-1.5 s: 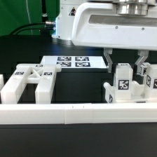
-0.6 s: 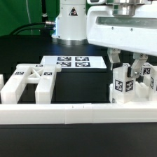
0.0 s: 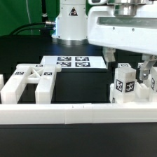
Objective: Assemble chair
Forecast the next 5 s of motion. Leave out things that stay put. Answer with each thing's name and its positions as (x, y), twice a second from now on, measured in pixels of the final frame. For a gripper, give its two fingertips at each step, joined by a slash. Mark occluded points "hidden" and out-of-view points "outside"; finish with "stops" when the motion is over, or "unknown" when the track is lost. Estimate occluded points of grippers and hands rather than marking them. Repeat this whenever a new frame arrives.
white chair leg: (125, 85) (125, 85) (125, 85) (126, 85) (127, 85) (125, 84) (120, 83) (116, 81) stops
white chair leg: (156, 84) (156, 84) (156, 84) (156, 84) (156, 84) (156, 84) (153, 84) (152, 84) stops
white chair seat: (137, 97) (137, 97) (137, 97) (137, 97) (137, 97) (136, 96) (134, 96) (132, 95) stops
gripper: (116, 71)/(136, 76) (110, 73)/(145, 76) (106, 74)/(140, 75) (114, 76)/(141, 75) (121, 75)/(134, 75) (120, 74)/(135, 75) (112, 73)/(128, 75) (104, 70)/(130, 75) (105, 49)/(139, 52) (101, 48)/(134, 47) (100, 55)/(133, 55)

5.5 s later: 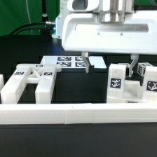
white chair leg: (116, 81) (115, 81) (115, 81) (115, 73) (115, 59) (107, 36) (104, 46) (100, 58) (98, 72) (87, 81) (82, 82)
white chair leg: (152, 84) (151, 83) (150, 82) (151, 74) (152, 62) (145, 37) (140, 46) (133, 57) (128, 70) (115, 82) (109, 85)
white chair seat: (132, 95) (131, 95) (130, 95) (130, 88) (130, 76) (123, 54) (119, 58) (111, 62) (109, 65) (102, 67) (101, 67)
gripper: (94, 72)/(124, 74) (93, 87)/(122, 91) (95, 93)/(124, 97) (107, 95)/(111, 96) (105, 72)/(106, 72) (97, 55)/(98, 55) (91, 57)/(93, 57) (87, 58)/(89, 58) (85, 60)/(87, 60) (75, 64)/(86, 64) (62, 63)/(89, 63)

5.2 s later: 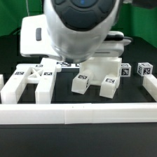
white chair back: (31, 82) (31, 82) (31, 82) (31, 82) (31, 82) (31, 82) (31, 82) (31, 82) (30, 83) (30, 63) (32, 41)
gripper: (56, 54)/(84, 54) (51, 55)/(81, 56) (31, 58)/(62, 57) (22, 65)/(55, 66) (30, 75)/(61, 75) (35, 85)/(64, 84) (34, 87)/(63, 85) (27, 92)/(56, 91) (38, 94)/(51, 93) (39, 81)/(52, 80) (43, 39)/(57, 38)

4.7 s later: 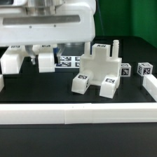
white chair back: (30, 54) (33, 32) (42, 30) (71, 29) (92, 29) (100, 33) (102, 34) (101, 34) (100, 34) (101, 34) (102, 35)
gripper: (39, 64)/(53, 64) (44, 39)/(58, 38) (52, 35)/(65, 35) (91, 33)/(103, 34) (103, 35)/(115, 36) (103, 39)/(115, 39) (107, 40)/(120, 41) (107, 41)/(120, 41) (105, 41)/(118, 41) (108, 41)/(121, 41) (111, 43)/(124, 43)

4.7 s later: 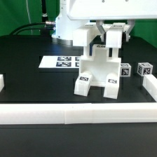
white chair leg: (83, 83) (84, 84) (83, 84) (82, 84) (82, 82) (81, 76) (81, 72) (81, 69) (81, 69) (81, 70) (82, 72)
white chair leg: (112, 86) (113, 86) (113, 86) (112, 86) (111, 84) (110, 78) (109, 74) (108, 71) (108, 71) (109, 72) (111, 74)
white chair seat: (100, 67) (101, 67) (99, 67) (98, 67) (98, 66) (98, 64) stops
white chair back: (101, 34) (102, 35) (101, 43) (99, 50) (99, 50) (98, 49) (99, 49) (99, 50) (99, 50) (99, 49) (98, 48)
gripper: (108, 41)/(121, 41) (111, 43)/(124, 44) (109, 49)/(122, 50) (107, 59)/(120, 59) (107, 60)/(120, 61) (100, 60)/(124, 61) (94, 46)/(124, 47) (97, 35)/(128, 35) (92, 25)/(120, 25) (89, 30)/(117, 31) (84, 37)/(111, 38)

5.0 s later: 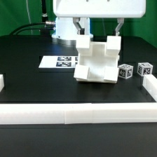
white chair leg: (82, 72) (82, 76) (83, 81) (83, 85) (83, 85) (83, 85) (80, 86) (77, 91) (76, 92) (75, 93) (75, 96)
white chair leg: (111, 74) (112, 78) (112, 82) (113, 86) (113, 86) (112, 86) (110, 88) (108, 93) (107, 94) (107, 95) (108, 97)
white chair seat: (98, 63) (98, 64) (98, 66) (98, 68) (98, 68) (98, 68) (97, 69) (94, 72) (92, 73) (92, 73) (92, 75)
white chair back: (98, 48) (99, 49) (99, 50) (99, 51) (99, 51) (99, 51) (98, 52) (95, 55) (93, 56) (93, 56) (93, 58)
gripper: (84, 37)/(111, 38) (84, 45)/(112, 46) (83, 46)/(112, 47) (92, 31)/(120, 32) (97, 37)/(124, 37) (99, 45)/(125, 46) (99, 50)/(126, 51) (93, 49)/(121, 50) (95, 44)/(123, 45) (93, 48)/(122, 49) (93, 53)/(122, 55)

